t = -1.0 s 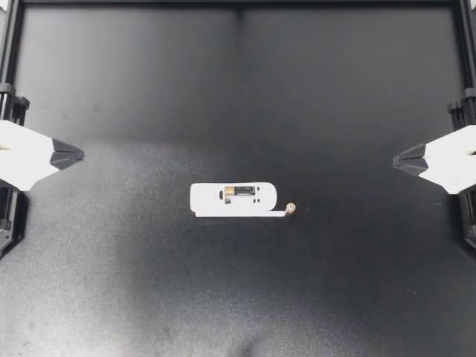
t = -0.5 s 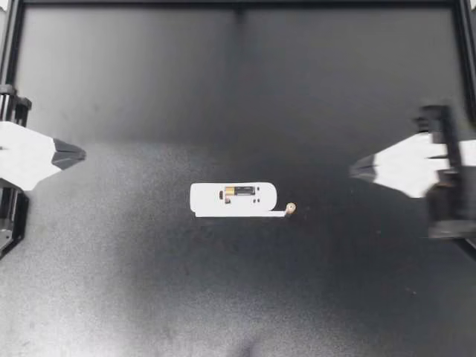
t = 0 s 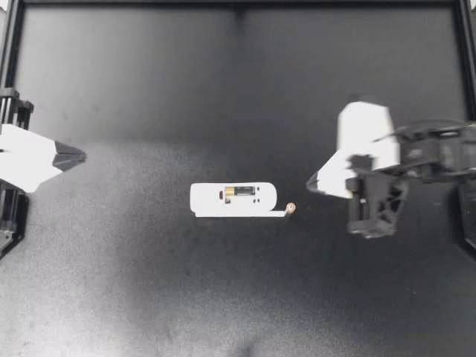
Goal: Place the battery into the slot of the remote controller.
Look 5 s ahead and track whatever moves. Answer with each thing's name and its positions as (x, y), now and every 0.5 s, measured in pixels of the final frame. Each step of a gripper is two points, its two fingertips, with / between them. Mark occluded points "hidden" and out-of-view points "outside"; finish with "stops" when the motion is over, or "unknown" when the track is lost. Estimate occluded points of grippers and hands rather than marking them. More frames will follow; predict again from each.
black and copper battery: (290, 210) (290, 210) (290, 210) (290, 210) (288, 209) (276, 204) (265, 199) (255, 195) (252, 196) (249, 197) (245, 198)
robot's left gripper: (66, 153)/(66, 153) (76, 157)/(76, 157) (78, 160)/(78, 160) (79, 160)/(79, 160) (79, 160)/(79, 160) (90, 165)/(90, 165) (158, 174)/(158, 174) (192, 184)/(192, 184) (195, 190)/(195, 190) stops
robot's right gripper: (318, 184)/(318, 184) (303, 204)/(305, 184) (294, 218)/(297, 188) (295, 222)/(297, 192) (295, 218)/(296, 196) (293, 211)/(294, 200) (271, 198)/(272, 186) (265, 197)/(266, 186) (261, 199)/(262, 188) (260, 200)/(261, 190) (256, 202)/(257, 192)

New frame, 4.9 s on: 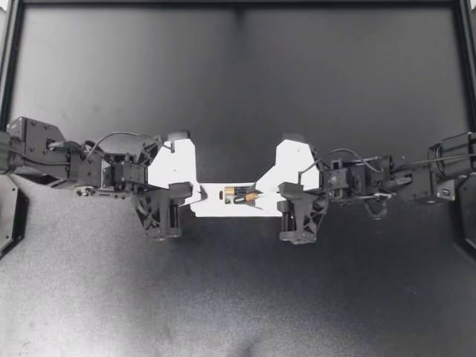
robot's left gripper: (197, 189)/(197, 189) (197, 189)/(197, 189) (196, 189)/(196, 190) (196, 190)/(196, 190) (196, 190)/(196, 190) (196, 189)/(196, 189) (195, 190)/(195, 190) (198, 189)/(198, 189) (231, 194)/(231, 194) (243, 193)/(243, 193) (236, 187)/(236, 187)
robot's right gripper: (257, 202)/(257, 192) (254, 209)/(256, 186) (257, 194)/(266, 174) (273, 192)/(278, 192) (269, 194)/(271, 194) (264, 193)/(267, 192) (259, 193)/(261, 192) (259, 192)/(262, 192) (293, 183)/(295, 180) (290, 184)/(292, 182) (287, 181)/(289, 178)

